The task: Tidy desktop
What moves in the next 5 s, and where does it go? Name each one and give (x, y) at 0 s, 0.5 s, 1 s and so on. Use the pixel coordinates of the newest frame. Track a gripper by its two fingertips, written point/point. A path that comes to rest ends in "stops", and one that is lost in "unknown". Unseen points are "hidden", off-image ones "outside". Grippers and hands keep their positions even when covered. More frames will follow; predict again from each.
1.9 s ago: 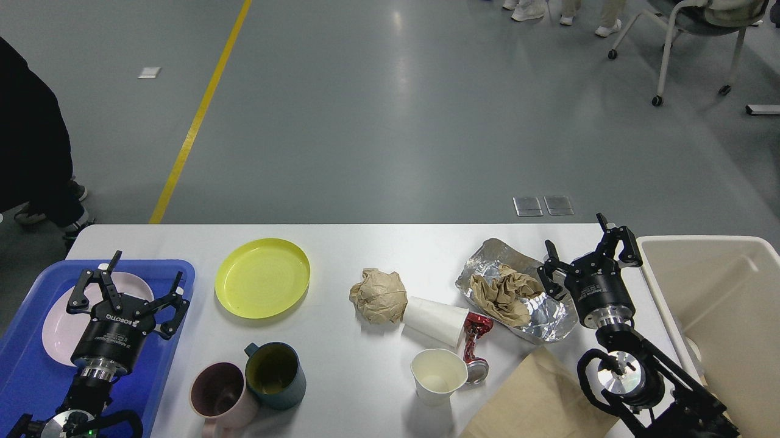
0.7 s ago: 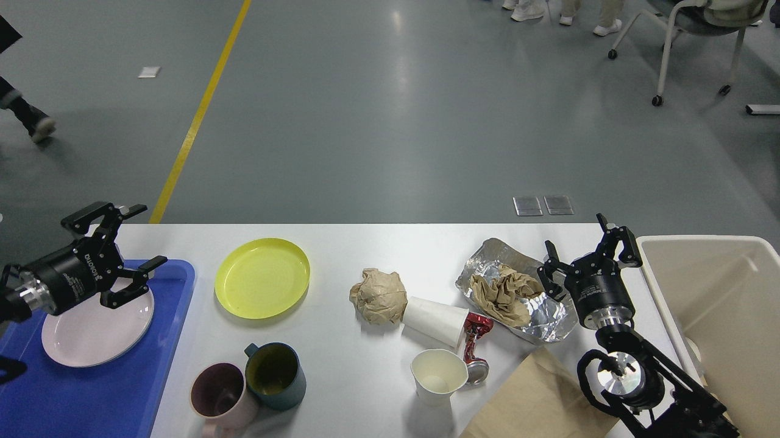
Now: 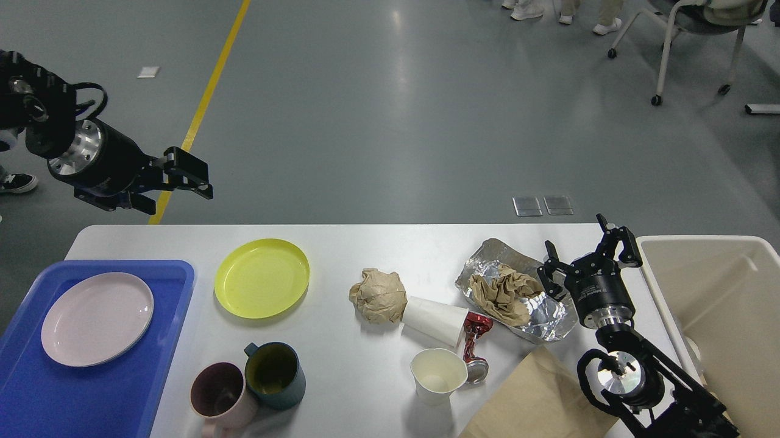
pink mug: (223, 398) (223, 398) (223, 398) (223, 398) (223, 398) (223, 398) (223, 398) (225, 398) (225, 399) (188, 389) (140, 300)
robot's left gripper: (216, 191)/(162, 204) (264, 241)/(194, 247) (266, 256)/(194, 265) (225, 312)/(161, 326) (207, 350)/(148, 369) (212, 367)/(157, 386) (227, 385)/(177, 401) (214, 400)/(196, 406) (207, 404)/(207, 404) (177, 402)/(177, 402) (118, 293)/(118, 293)

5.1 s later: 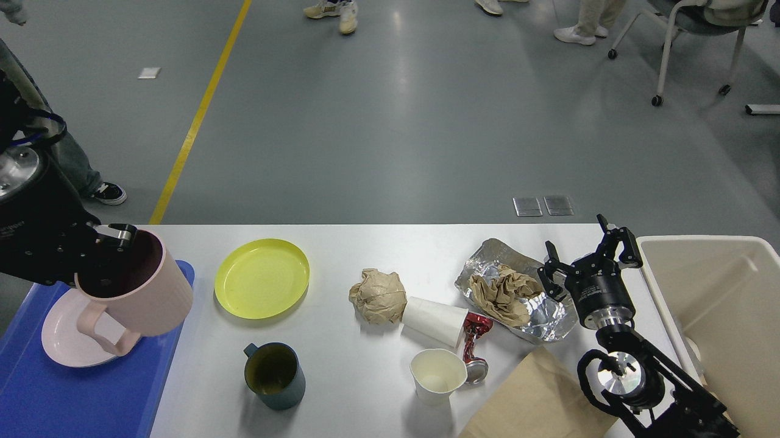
pink mug: (134, 287) (101, 280) (31, 346) (3, 387) (8, 398) (11, 405) (13, 401) stops
robot's left gripper: (115, 284)/(115, 284) (60, 287)/(60, 287) outside outside outside outside outside outside outside (187, 187)/(112, 193) (292, 219)/(219, 223)

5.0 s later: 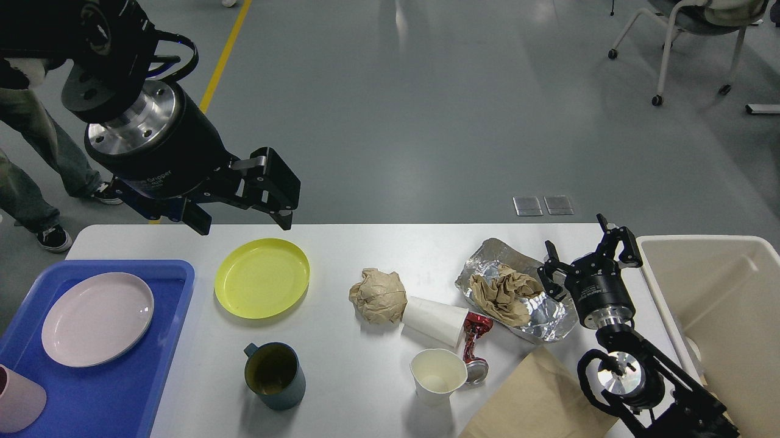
dark teal mug: (275, 375) (275, 375) (275, 375) (275, 375) (275, 375) (275, 375) (273, 375) (257, 348) (242, 303) (206, 281) (107, 320)
robot's left gripper: (291, 220)/(218, 224) (270, 259)/(202, 261) (283, 329)/(228, 350) (285, 362)/(236, 386) (280, 372)/(234, 394) (257, 389)/(249, 393) (256, 389)/(256, 389) (222, 368)/(222, 368) (212, 292)/(212, 292) (188, 285)/(188, 285) (82, 339)/(82, 339)

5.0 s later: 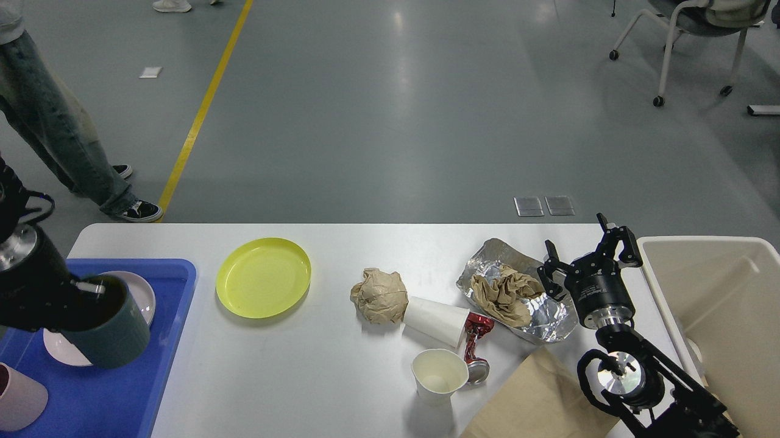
dark teal mug: (104, 321) (87, 383) (85, 403) (91, 406) stops
robot's left gripper: (81, 341)/(81, 341) (61, 389)/(61, 389) (64, 417)/(64, 417) (96, 391)/(44, 413) (92, 392)/(34, 418) (75, 374)/(8, 398) (113, 221)/(36, 226) (222, 205)/(146, 217) (230, 212)/(160, 224) (242, 240)/(200, 272) (223, 276)/(193, 315)

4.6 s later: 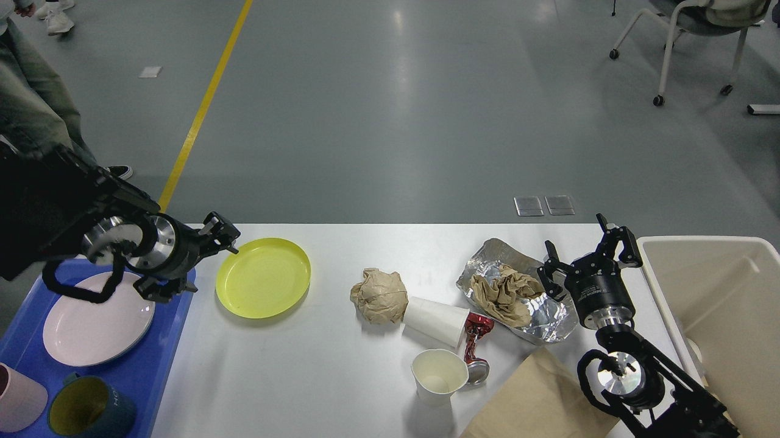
yellow plate: (263, 279) (263, 279) (263, 279) (263, 279) (263, 279) (264, 278) (271, 272) (273, 266) (252, 252) (197, 246) (99, 271)
robot's left gripper: (233, 247)/(194, 283) (226, 280)/(198, 320) (237, 282)/(218, 323) (237, 295)/(229, 312) (242, 306)/(237, 318) (239, 310)/(238, 313) (248, 316)/(248, 316) (235, 296)/(235, 296) (195, 272)/(195, 272) (137, 262)/(137, 262) (47, 313)/(47, 313)

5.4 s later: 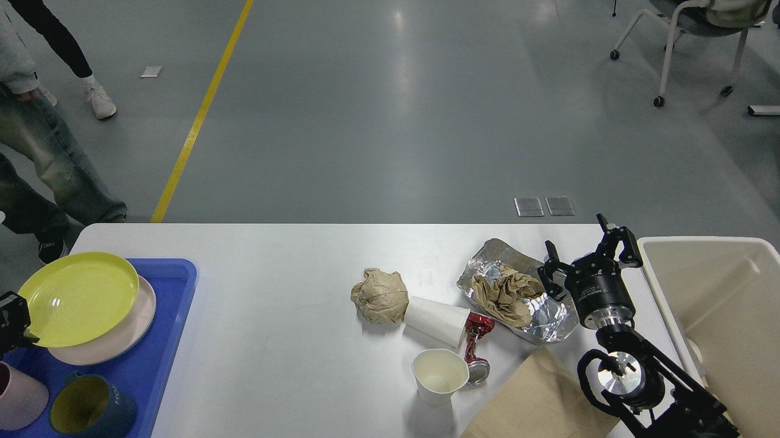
yellow plate: (78, 299) (99, 309) (101, 316) stops
robot's left gripper: (28, 336)/(28, 336) (56, 348)/(56, 348) (58, 320)/(24, 364) (68, 230)/(37, 274) (63, 84)/(69, 139) (114, 70)/(163, 110) (143, 158)/(196, 181) (118, 159)/(174, 181) (124, 185)/(179, 205) (132, 215)/(187, 231) (130, 214)/(187, 228)

